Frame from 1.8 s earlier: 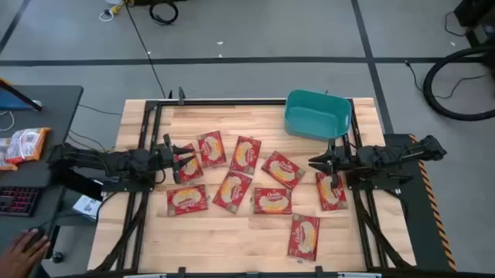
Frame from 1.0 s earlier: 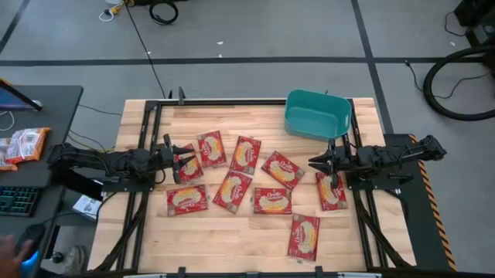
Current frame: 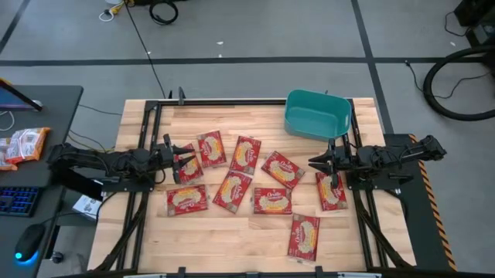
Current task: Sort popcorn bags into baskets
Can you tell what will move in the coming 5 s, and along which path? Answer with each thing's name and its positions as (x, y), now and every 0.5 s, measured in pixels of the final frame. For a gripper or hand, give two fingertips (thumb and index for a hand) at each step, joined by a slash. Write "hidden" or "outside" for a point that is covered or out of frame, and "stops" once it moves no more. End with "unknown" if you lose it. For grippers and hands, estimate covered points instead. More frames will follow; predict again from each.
robot's left gripper: (195, 150)/(197, 156) (195, 150)/(197, 155) (195, 148)/(196, 153) (197, 167)/(196, 171) (205, 167)/(205, 171) (216, 168)/(217, 172) (233, 166)/(235, 173) (225, 190)/(226, 198) (219, 201)/(217, 210) (221, 201)/(218, 210) (219, 201)/(218, 205)
robot's right gripper: (308, 164)/(308, 160) (308, 164)/(308, 160) (308, 164)/(308, 160) (308, 159)/(308, 155) (316, 149)/(316, 145) (301, 158)/(301, 154) (283, 163)/(284, 159) (266, 175)/(266, 171) (256, 179)/(256, 175) stops

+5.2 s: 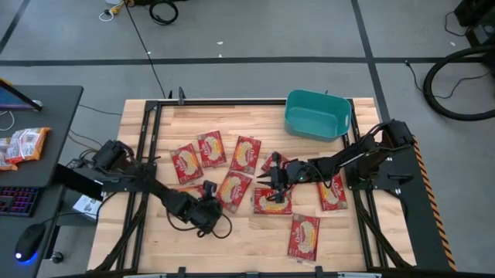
red popcorn bag: (232, 191) (238, 188) (246, 166) (257, 146) (283, 134) (301, 126) (311, 116) (321, 112) (318, 113) (315, 115) (308, 118)
robot's left gripper: (220, 201)/(220, 201) (230, 197)/(230, 197) (247, 171)/(247, 171) (267, 145)/(267, 145) (278, 125)/(278, 125) (295, 116)/(295, 116) (302, 102)/(302, 102) (315, 95)/(315, 96) (309, 100)/(309, 100) (312, 99)/(312, 100) (307, 103)/(307, 103)
robot's right gripper: (257, 182)/(257, 178) (261, 176)/(261, 172) (279, 174)/(279, 170) (298, 168)/(299, 164) (303, 161)/(304, 157) (304, 162)/(305, 158) stops

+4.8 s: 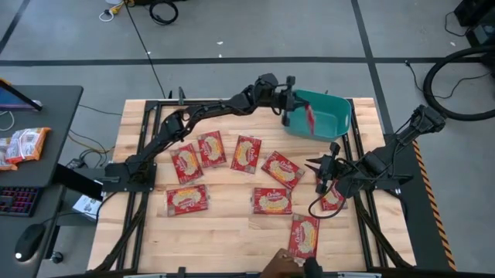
human hand: (302, 269)/(293, 256) (298, 265)/(286, 255) (292, 259)/(278, 255) (290, 274)/(279, 270) outside outside outside outside outside outside outside
robot's left gripper: (309, 103)/(309, 103) (304, 102)/(304, 102) (301, 98)/(301, 100) (280, 114)/(279, 117) (244, 141)/(243, 145) (239, 150)/(238, 154) (224, 165)/(223, 169) (208, 184)/(208, 190) (207, 179)/(206, 187) (199, 173)/(198, 179) (203, 162)/(203, 168)
robot's right gripper: (305, 165)/(306, 161) (304, 165)/(306, 161) (304, 167)/(305, 163) (304, 167)/(305, 163) (302, 166)/(304, 162) (296, 172)/(297, 168) (296, 172)/(297, 168) (294, 166)/(295, 162) (290, 161)/(290, 157) stops

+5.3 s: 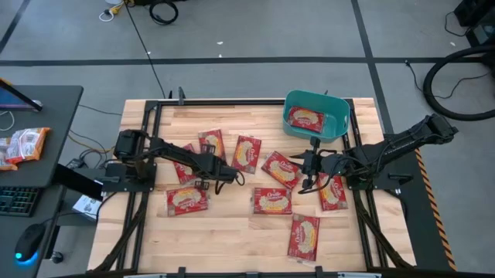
red popcorn bag: (213, 148) (213, 146) (213, 145) (220, 142) (224, 142) (224, 142) (223, 142) (222, 141) (226, 138) (250, 133) (280, 130)
robot's left gripper: (205, 161)/(204, 167) (206, 161)/(205, 168) (206, 163)/(206, 163) (220, 149)/(220, 149) (234, 144)/(234, 146) (230, 156)/(230, 167) (229, 155)/(229, 166) (226, 152)/(227, 160) (228, 154)/(228, 154) (258, 134)/(258, 134) (273, 122)/(273, 122)

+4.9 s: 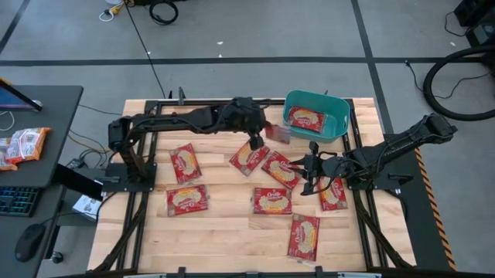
red popcorn bag: (276, 133) (291, 121) (306, 116) (311, 113) (310, 112) (301, 110) (294, 114) (292, 117) (296, 117) (291, 118) (290, 117)
human hand: outside outside outside (291, 276)/(277, 270) (295, 269)/(280, 258) (289, 254)/(273, 241) (284, 250)/(267, 239) (284, 252)/(265, 242) (290, 260)/(273, 253) (285, 268)/(267, 264) outside
robot's left gripper: (270, 124)/(270, 124) (279, 110)/(279, 110) (299, 102)/(299, 102) (305, 98)/(305, 98) (305, 97)/(305, 97) (298, 95)/(298, 95) (290, 101)/(290, 102) (289, 103)/(289, 105) (298, 98)/(298, 103) (299, 100)/(299, 105) (280, 114)/(280, 119)
robot's right gripper: (288, 168)/(289, 164) (286, 170)/(286, 166) (289, 173)/(289, 168) (301, 184)/(301, 179) (306, 183)/(305, 178) (305, 183)/(305, 178) (305, 183)/(304, 178) (305, 183)/(304, 178) (304, 181)/(304, 176) (304, 178)/(304, 174) (302, 166)/(303, 162)

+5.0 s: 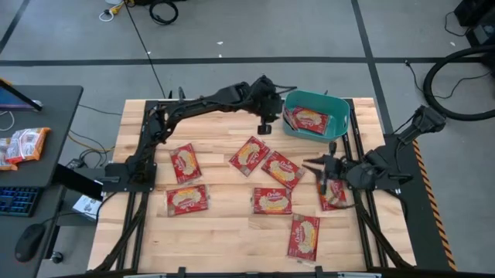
red popcorn bag: (290, 117) (290, 117) (290, 117) (291, 116) (293, 113) (295, 111) (299, 114) (303, 118) stops
robot's left gripper: (280, 115)/(280, 120) (268, 126)/(268, 128) (247, 135)/(247, 137) (232, 140)/(233, 142) (227, 143)/(228, 145) (226, 144)/(227, 147) (226, 144)/(227, 147) (226, 144)/(227, 146) (227, 146)/(227, 148) (227, 149)/(227, 151) (235, 161)/(235, 163)
robot's right gripper: (301, 164)/(303, 160) (294, 147)/(296, 143) (288, 135)/(295, 125) (287, 124)/(293, 118) (291, 117)/(292, 116) (300, 108)/(300, 107) (324, 107)/(325, 106) (324, 112)/(325, 111) (302, 115)/(307, 110) (286, 151)/(288, 145) (296, 178)/(297, 171)

